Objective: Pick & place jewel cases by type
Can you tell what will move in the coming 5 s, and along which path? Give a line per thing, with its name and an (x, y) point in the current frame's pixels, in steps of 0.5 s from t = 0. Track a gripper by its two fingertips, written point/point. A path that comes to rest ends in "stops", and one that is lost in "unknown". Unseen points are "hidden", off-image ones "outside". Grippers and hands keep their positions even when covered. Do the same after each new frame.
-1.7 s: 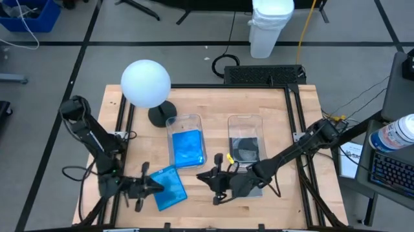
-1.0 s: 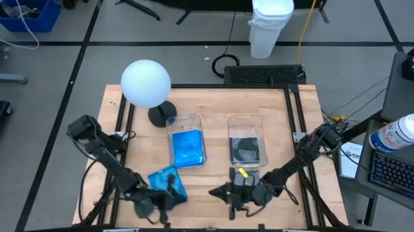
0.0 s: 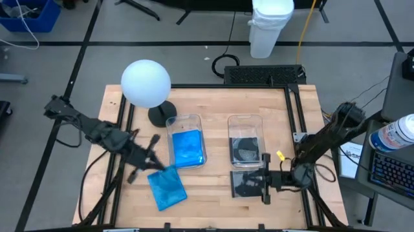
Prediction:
robot's left gripper: (168, 171)/(168, 171) (161, 168)/(161, 168) (166, 160)/(166, 161) (168, 160)/(168, 160) (171, 152)/(171, 152) (176, 148)/(176, 148) (195, 169)/(195, 169) (211, 186)/(211, 187) (220, 190)/(220, 191) stops
robot's right gripper: (243, 177)/(243, 177) (250, 151)/(250, 151) (252, 139)/(252, 139) (251, 146)/(251, 146) (251, 146)/(251, 146) (252, 144)/(252, 144) (241, 155)/(241, 155) (237, 180)/(237, 180) (249, 191)/(249, 191) (248, 206)/(248, 206) (259, 187)/(259, 187)

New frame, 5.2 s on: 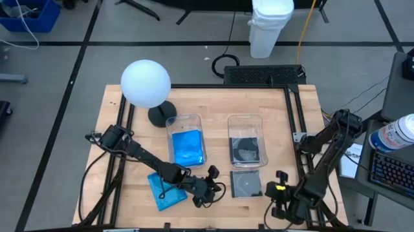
black CD jewel case: (246, 184) (246, 184) (246, 184) (246, 184) (246, 184) (241, 184) (240, 184) (238, 185) (236, 185) (236, 187) (236, 189)
robot's left gripper: (221, 189)/(221, 189) (222, 192)/(221, 192) (222, 190)/(222, 190) (226, 190)/(226, 190) (225, 184)/(225, 184) (223, 193)/(223, 193) (222, 188)/(221, 189) (219, 189)/(219, 189) (215, 178)/(215, 178) (217, 177)/(217, 177) (217, 186)/(217, 186)
robot's right gripper: (265, 194)/(265, 194) (271, 196)/(271, 196) (270, 188)/(270, 188) (271, 190)/(271, 190) (265, 187)/(265, 187) (257, 192)/(257, 192) (255, 197)/(255, 197) (256, 199)/(256, 199) (256, 197)/(256, 197) (254, 193)/(254, 193) (251, 190)/(251, 190)

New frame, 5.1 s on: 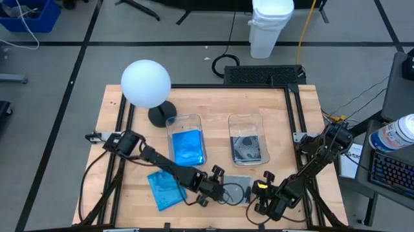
black CD jewel case: (235, 189) (232, 195) (232, 195) (233, 195) (234, 194) (235, 194) (233, 196) (233, 200) (234, 206) stops
robot's left gripper: (217, 188)/(217, 189) (215, 196)/(214, 197) (215, 191)/(214, 192) (218, 185)/(213, 188) (221, 186)/(217, 188) (229, 180)/(224, 183) (228, 185)/(223, 188) (225, 190)/(221, 192) (225, 201)/(221, 202) (225, 200)/(221, 200) (223, 202)/(219, 203)
robot's right gripper: (250, 190)/(250, 190) (247, 194)/(247, 194) (247, 195)/(247, 195) (247, 195)/(247, 195) (247, 195)/(247, 195) (241, 201)/(241, 201) stops

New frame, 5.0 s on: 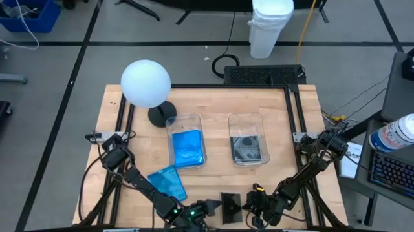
black CD jewel case: (232, 208) (232, 207) (228, 205) (229, 201) (231, 199) (234, 194) (236, 190) stops
robot's left gripper: (223, 202)/(219, 203) (223, 200)/(219, 201) (220, 200)/(218, 200) (220, 194)/(217, 196) (221, 192)/(219, 194) (222, 190)/(220, 192) (225, 189)/(222, 191) (219, 190)/(214, 192) (218, 188)/(212, 190) (220, 188)/(214, 190) (222, 190)/(217, 191)
robot's right gripper: (240, 204)/(240, 204) (240, 203)/(240, 203) (239, 203)/(239, 203) (238, 202)/(238, 202) (238, 215)/(238, 210) (227, 228)/(228, 214) (229, 219)/(233, 207) (258, 203)/(260, 198) (268, 191)/(268, 191) (264, 189)/(264, 189) (259, 187)/(259, 187)

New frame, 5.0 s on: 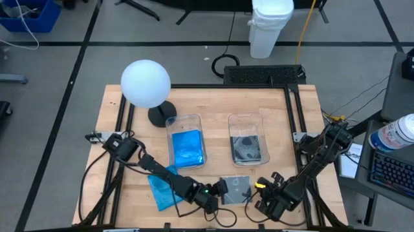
black CD jewel case: (235, 190) (233, 191) (232, 192) (233, 191) (239, 189) (244, 192) (240, 192) (238, 192) (235, 192) (232, 191) (230, 190)
robot's left gripper: (222, 190)/(217, 191) (222, 189)/(217, 191) (224, 187)/(220, 189) (225, 185)/(221, 186) (233, 184)/(230, 185) (237, 191)/(235, 193) (239, 191)/(236, 193) (237, 188)/(235, 190) (235, 188)/(233, 189) (232, 187)/(230, 187) (227, 202)/(223, 200)
robot's right gripper: (259, 187)/(259, 187) (249, 189)/(249, 189) (246, 193)/(246, 193) (246, 194)/(246, 194) (245, 194)/(245, 194) (243, 196)/(243, 196) (238, 196)/(238, 196) (237, 197)/(237, 197) (236, 196)/(236, 196) (233, 198)/(233, 198) (231, 199)/(231, 199)

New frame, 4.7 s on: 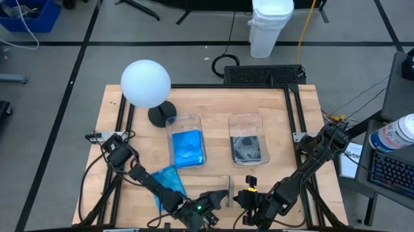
black CD jewel case: (229, 191) (231, 189) (232, 186) (231, 185) (230, 183) (227, 188) (226, 190) (229, 192) stops
robot's left gripper: (229, 191)/(227, 190) (228, 197)/(223, 196) (228, 191)/(226, 191) (226, 186)/(225, 186) (222, 183)/(222, 183) (215, 195)/(215, 195) (214, 196)/(213, 196) (216, 197)/(215, 196) stops
robot's right gripper: (233, 198)/(233, 198) (230, 198)/(230, 198) (230, 199)/(230, 199) (231, 200)/(231, 200) (234, 203)/(234, 203) (240, 202)/(241, 198) (253, 185)/(257, 175) (251, 185)/(250, 178) (248, 185)/(247, 178) (245, 186)/(243, 180) (249, 190)/(246, 182)

